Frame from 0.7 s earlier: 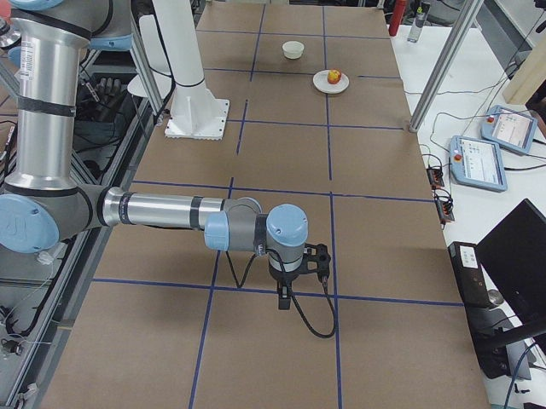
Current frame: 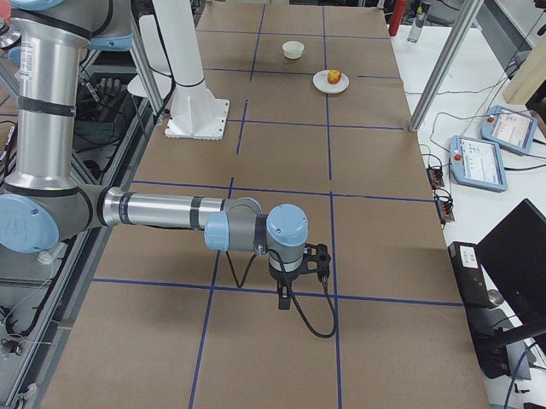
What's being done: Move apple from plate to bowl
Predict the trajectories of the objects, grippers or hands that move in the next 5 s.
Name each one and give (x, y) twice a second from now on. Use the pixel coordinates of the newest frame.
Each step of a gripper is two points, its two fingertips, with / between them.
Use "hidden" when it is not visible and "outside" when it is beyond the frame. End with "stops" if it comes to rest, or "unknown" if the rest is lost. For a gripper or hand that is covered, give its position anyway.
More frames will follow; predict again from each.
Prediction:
red-yellow apple: (334, 77) (334, 77) (334, 77) (334, 77) (334, 77) (334, 77) (334, 77) (336, 73) (340, 67) (325, 48) (311, 29)
right gripper: outside outside outside outside (337, 62)/(337, 55) (335, 71)/(335, 63) (333, 79)/(333, 72) (335, 78)/(335, 71) (338, 72)/(338, 65) (322, 53)/(322, 47) (307, 34)/(307, 28)

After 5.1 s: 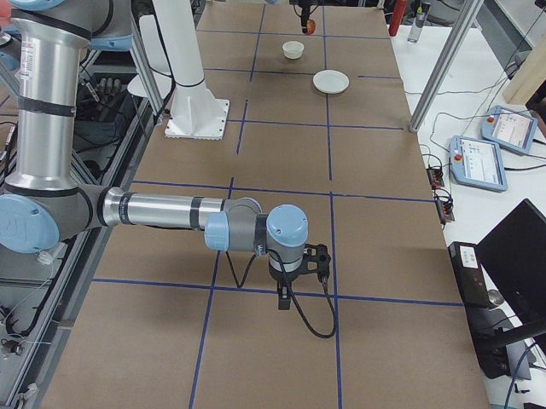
red-yellow apple: (309, 26) (303, 32) (297, 38) (294, 44) stops
right gripper: (305, 32)/(305, 26) (299, 37)/(299, 31) (294, 43)/(294, 37) (291, 49)/(291, 43) (291, 50)/(291, 43) (291, 48)/(291, 41) (296, 30)/(296, 23) (300, 17)/(300, 11) outside outside outside

